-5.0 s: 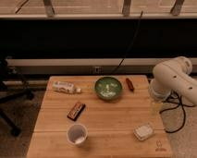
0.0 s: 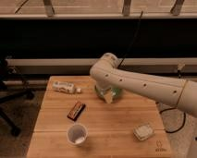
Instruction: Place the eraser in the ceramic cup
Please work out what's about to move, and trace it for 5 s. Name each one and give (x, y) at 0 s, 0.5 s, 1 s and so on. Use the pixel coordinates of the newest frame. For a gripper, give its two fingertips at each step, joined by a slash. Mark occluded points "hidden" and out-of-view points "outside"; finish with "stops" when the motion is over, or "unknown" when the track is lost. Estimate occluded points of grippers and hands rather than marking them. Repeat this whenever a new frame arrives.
robot's right gripper: (108, 104)/(95, 87) (103, 103)/(91, 87) (100, 104)/(87, 89) (96, 105)/(82, 90) (92, 105)/(78, 92) (89, 106)/(75, 94) (87, 107)/(71, 95) (86, 107)/(70, 97) (86, 112)/(69, 104) (86, 115)/(69, 107) (85, 116)/(68, 109)

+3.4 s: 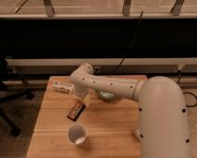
robot's right gripper: (86, 107)/(70, 97) (86, 112)/(70, 103) (86, 115)/(69, 107) (85, 116)/(68, 109) (82, 117)/(70, 112) (77, 115)/(75, 114) (76, 113)/(75, 112) (76, 109)/(75, 109) (76, 107)/(75, 106) stops

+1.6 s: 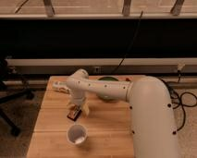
robot's right gripper: (85, 116)/(68, 109) (81, 116)/(71, 113) (77, 115)/(76, 114) (76, 111)/(75, 111) (76, 108)/(75, 108) (76, 107)/(75, 106) (75, 107)/(74, 106) (75, 107)/(74, 107) (75, 109)/(73, 109) (76, 112)/(74, 111) (76, 114)/(74, 114)

